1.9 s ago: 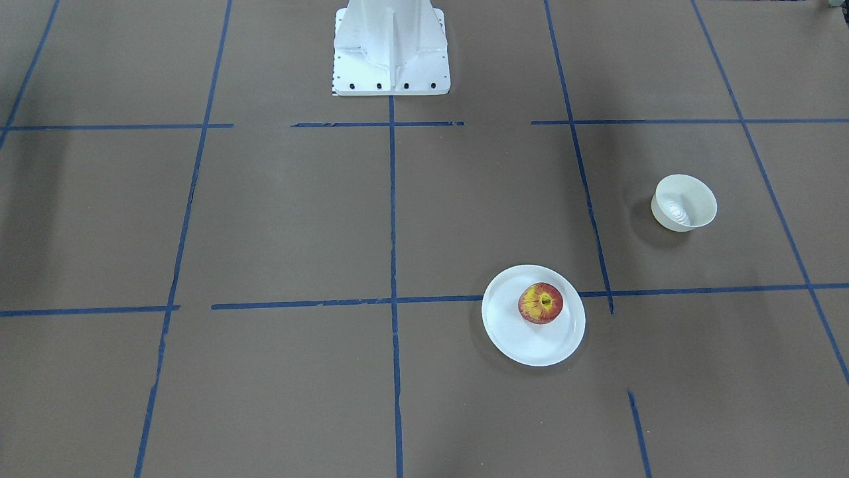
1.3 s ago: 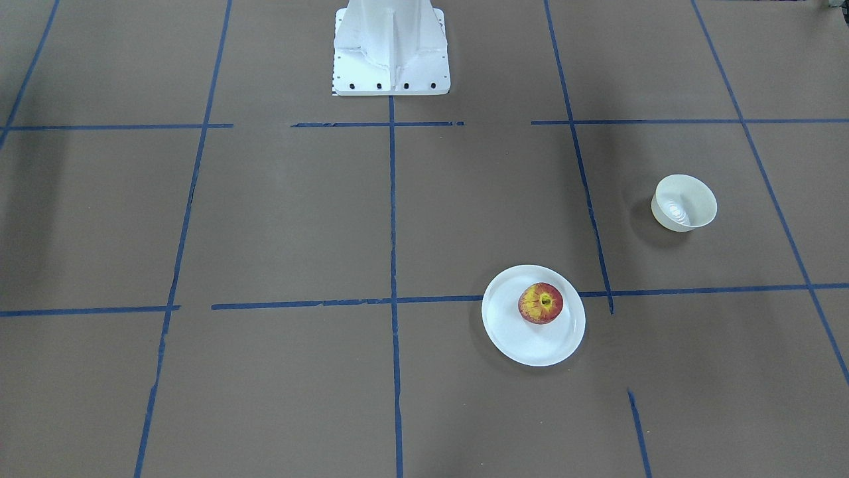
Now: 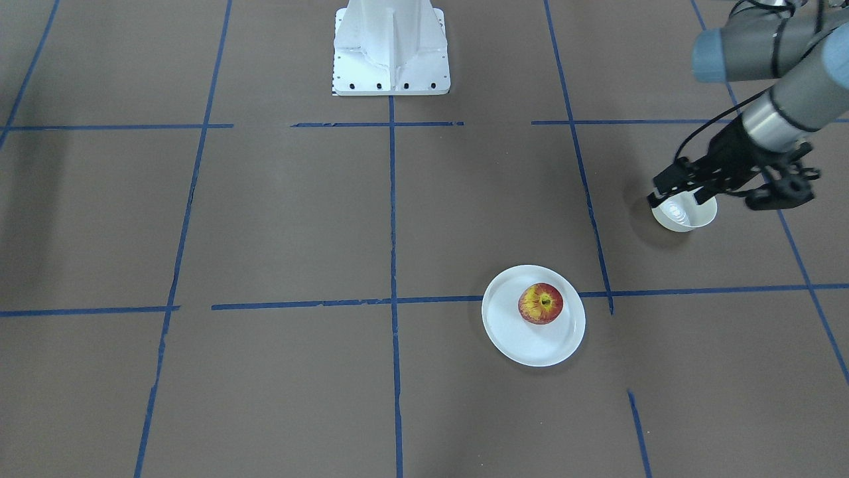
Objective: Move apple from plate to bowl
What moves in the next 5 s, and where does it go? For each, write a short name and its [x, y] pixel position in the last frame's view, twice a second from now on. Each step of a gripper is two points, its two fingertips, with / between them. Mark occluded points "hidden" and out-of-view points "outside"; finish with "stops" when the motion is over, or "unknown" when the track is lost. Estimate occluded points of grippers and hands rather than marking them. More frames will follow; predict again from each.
red and yellow apple: [540, 303] [540, 303] [540, 303] [541, 303] [546, 302] [551, 302] [586, 276] [636, 236] [687, 196] [702, 187] [697, 193]
robot's left gripper: [652, 219]/[607, 223] [601, 275]/[556, 288] [576, 290]/[532, 305] [566, 290]/[522, 303] [561, 297]/[519, 309] [555, 302]/[521, 311] [606, 264]/[572, 271] [686, 201]/[652, 204] [716, 184]/[685, 185] [713, 195]/[681, 195] [709, 199]/[678, 199]

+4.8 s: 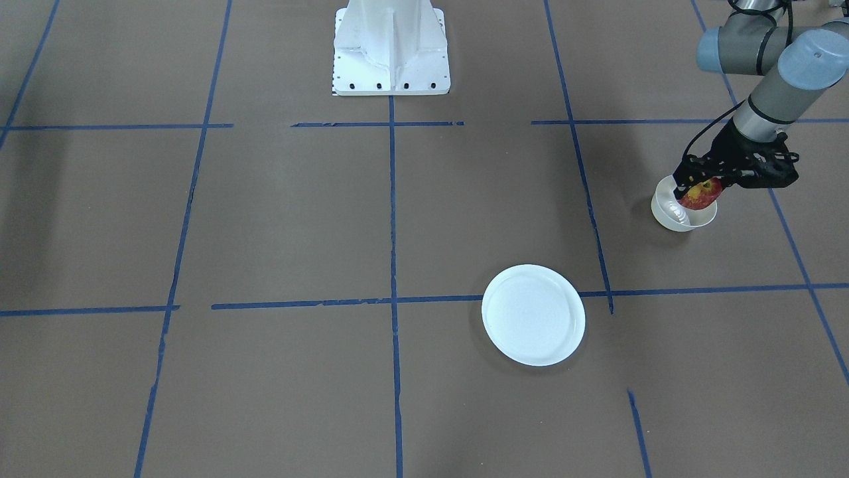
red and yellow apple: [700, 191] [692, 197] [683, 202] stops
robot's left gripper: [711, 198]/[679, 198] [707, 201]/[676, 202] [711, 199]/[671, 200] [733, 190]/[691, 189] outside/[845, 195] outside outside outside outside outside outside

